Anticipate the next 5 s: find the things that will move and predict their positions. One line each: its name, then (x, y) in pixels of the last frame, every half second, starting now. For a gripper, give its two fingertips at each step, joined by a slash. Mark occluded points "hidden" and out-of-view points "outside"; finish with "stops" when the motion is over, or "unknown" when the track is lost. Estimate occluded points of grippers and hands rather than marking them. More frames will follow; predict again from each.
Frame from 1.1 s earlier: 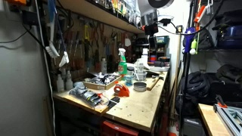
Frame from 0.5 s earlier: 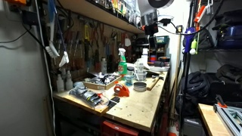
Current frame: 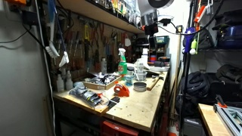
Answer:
gripper: (156, 51)/(155, 55) (156, 51)/(155, 55) (156, 56)/(155, 58) (155, 65)/(149, 67) (154, 65)/(146, 66) (152, 74)/(145, 74) (144, 80)/(137, 80) (145, 78)/(140, 80) (150, 83)/(147, 85) (148, 86)/(147, 87) (145, 85)/(144, 86)

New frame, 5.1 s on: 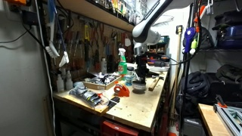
round metal tin: (139, 85) (132, 70) (122, 64) (111, 62) (104, 62) (109, 72) (106, 72) (102, 70) (101, 72) (102, 77) (102, 80)
gripper: (144, 84)/(144, 84) (138, 70)/(138, 70) (132, 66)/(131, 66) (117, 65)/(116, 65) (110, 64)/(109, 64) (115, 75)/(115, 75) (113, 75)/(112, 75) (108, 72)/(108, 72) (107, 76)/(107, 75) (111, 76)/(106, 75) (114, 67)/(103, 63)

